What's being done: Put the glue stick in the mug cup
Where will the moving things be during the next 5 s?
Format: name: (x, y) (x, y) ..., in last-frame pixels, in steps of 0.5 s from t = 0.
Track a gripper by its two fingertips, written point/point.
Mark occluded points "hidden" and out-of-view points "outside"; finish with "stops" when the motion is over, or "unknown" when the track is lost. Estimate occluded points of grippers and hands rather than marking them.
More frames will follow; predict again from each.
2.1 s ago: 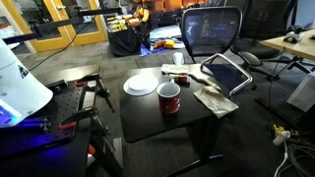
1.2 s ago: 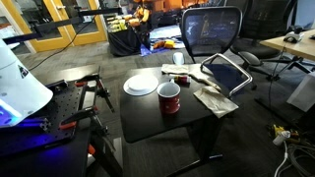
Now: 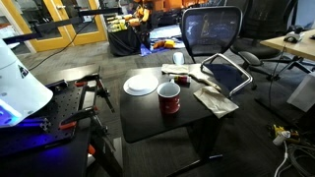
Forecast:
gripper: outside outside outside (159, 3)/outside (158, 25)/(162, 20) (160, 42)/(165, 35) (162, 53)/(167, 46) (162, 54)/(167, 47) (165, 64)/(170, 57) (168, 71)/(173, 64) (172, 76)/(176, 68)

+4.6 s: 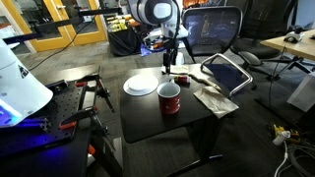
red and yellow glue stick: (183, 79) (183, 79) (183, 79) (183, 79) (183, 79) (183, 78) (179, 72) (176, 64) (173, 55) (171, 50) (169, 44)
gripper: (169, 72)/(173, 65) (172, 77)/(177, 70) (177, 82)/(182, 74) (182, 83)/(188, 75) (187, 83)/(189, 79) (188, 82)/(189, 79) (186, 80)/(188, 77) (185, 71)/(187, 68) (182, 60)/(185, 57) (176, 51)/(180, 50) (172, 46)/(177, 47)

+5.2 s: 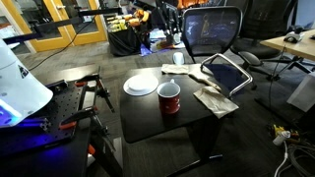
red and yellow glue stick: (169, 42) (170, 44) (169, 47) (169, 49) (170, 51) (175, 52) (174, 56) (173, 61) (173, 66) (173, 72) (172, 80)
gripper: (171, 44)/(177, 45) (173, 42)/(180, 44) (171, 45)/(178, 47) (172, 47)/(179, 49) (170, 49)/(178, 51) (175, 48)/(184, 49) (179, 51)/(188, 51) (173, 54)/(182, 54) (170, 62)/(179, 62) (170, 68)/(179, 68) (171, 74)/(179, 74)

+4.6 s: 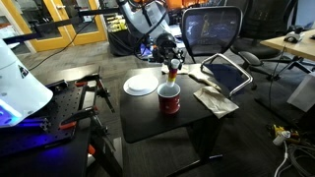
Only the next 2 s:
red and yellow glue stick: (173, 73) (172, 81) (172, 90) (172, 92) (172, 93)
gripper: (171, 69)/(179, 69) (171, 75)/(179, 75) (169, 78)/(182, 78) (162, 77)/(185, 77) (163, 74)/(187, 75)

